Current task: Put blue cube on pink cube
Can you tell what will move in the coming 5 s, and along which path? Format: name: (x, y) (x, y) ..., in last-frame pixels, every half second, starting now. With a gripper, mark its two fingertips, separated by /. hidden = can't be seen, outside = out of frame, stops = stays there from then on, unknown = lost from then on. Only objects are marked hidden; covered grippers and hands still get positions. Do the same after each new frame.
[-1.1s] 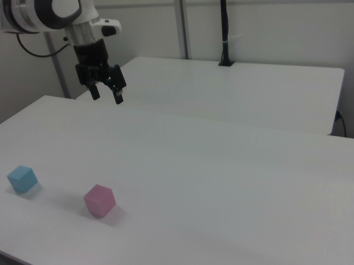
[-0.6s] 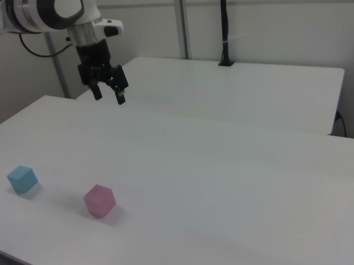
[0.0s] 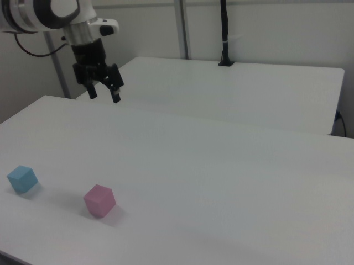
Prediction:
blue cube: (23, 179) (23, 179) (23, 179) (23, 179) (23, 179) (22, 178) (22, 177) (18, 154) (13, 123) (40, 113) (60, 116)
gripper: (117, 102)/(96, 99) (74, 98)/(54, 95) (17, 107)/outside (7, 131)/outside (18, 167)/(1, 165) (29, 175)/(12, 173) (30, 177)/(19, 176) (20, 145)/(9, 143) (15, 113)/(3, 112) (50, 113)/(38, 111) (76, 113)/(64, 110)

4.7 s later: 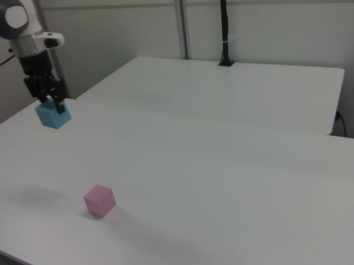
blue cube: (53, 113) (63, 117) (73, 131) (81, 153) (89, 174) (92, 183) stops
gripper: (62, 113)/(50, 111) (78, 114)/(66, 111) (77, 134)/(64, 131) (92, 168)/(80, 164) (102, 181)/(90, 176) (103, 184)/(89, 179) (106, 179)/(87, 172) (87, 127)/(66, 123) (80, 99)/(59, 95) (106, 99)/(84, 96) (122, 99)/(100, 95)

